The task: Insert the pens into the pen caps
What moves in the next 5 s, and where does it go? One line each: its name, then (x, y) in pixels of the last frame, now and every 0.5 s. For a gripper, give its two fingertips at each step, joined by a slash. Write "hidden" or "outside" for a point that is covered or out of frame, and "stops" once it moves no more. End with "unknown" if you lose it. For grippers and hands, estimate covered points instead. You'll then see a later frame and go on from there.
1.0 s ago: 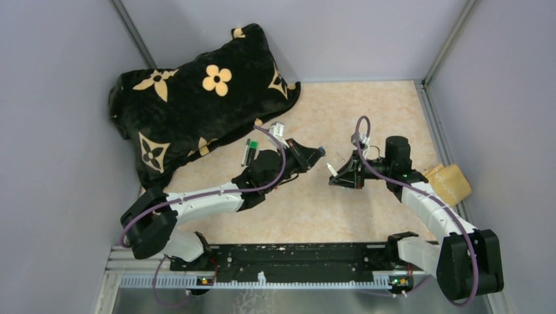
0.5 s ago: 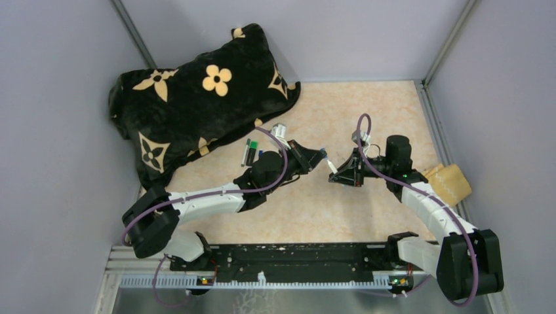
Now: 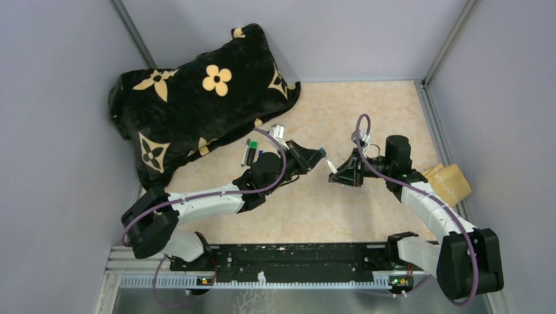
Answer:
white pen: (335, 172) (335, 172) (335, 172) (335, 172) (336, 173) (336, 171) (337, 176) (337, 178) (337, 178) (339, 179) (342, 184)
light blue pen cap: (323, 152) (324, 152) (326, 154) (328, 155) (330, 157) (330, 156) (331, 163) (331, 164) (331, 164) (333, 165) (338, 170)
robot's left gripper: (323, 152)/(324, 152) (324, 152)/(325, 152) (327, 155)/(328, 155) (329, 156)/(330, 156) (332, 160)/(335, 161) (318, 167)/(333, 172) (314, 150)/(329, 160) (327, 152)/(336, 157) (335, 156)/(336, 157) (339, 160)/(340, 160) (345, 167)/(346, 168)
robot's right gripper: (328, 178)/(328, 177) (328, 178)/(329, 177) (328, 177)/(328, 177) (327, 177)/(327, 177) (328, 180)/(328, 179) (328, 177)/(328, 177) (329, 183)/(329, 182) (329, 184)/(329, 183) (329, 184)/(329, 183) (330, 185)/(330, 185) (334, 190)/(334, 190)

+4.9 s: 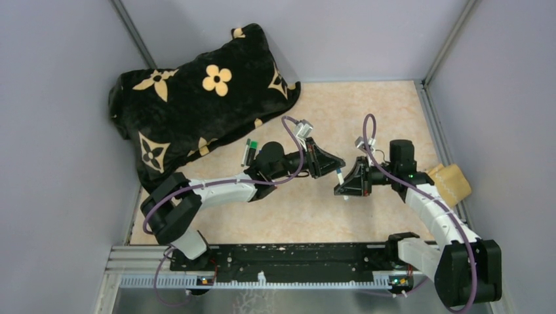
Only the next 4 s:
white pen: (342, 184) (343, 188) (344, 193) (342, 189) (341, 180) (334, 178) (307, 172) (289, 168) (279, 170)
light blue pen cap: (338, 169) (340, 174) (338, 179) (336, 176) (334, 168) (326, 167) (299, 160) (283, 155) (274, 158)
robot's left gripper: (345, 166)/(346, 167) (347, 172)/(348, 173) (345, 181)/(346, 182) (338, 176)/(343, 180) (302, 161)/(315, 174) (280, 166)/(297, 179) (261, 166)/(282, 176) (257, 167)/(278, 175) (253, 135)/(275, 144)
robot's right gripper: (334, 189)/(334, 189) (335, 193)/(335, 192) (336, 199)/(336, 199) (335, 190)/(335, 189) (334, 186)/(334, 185) (330, 183)/(330, 182) (297, 175)/(298, 175) (286, 170)/(292, 168) (309, 139)/(325, 119)

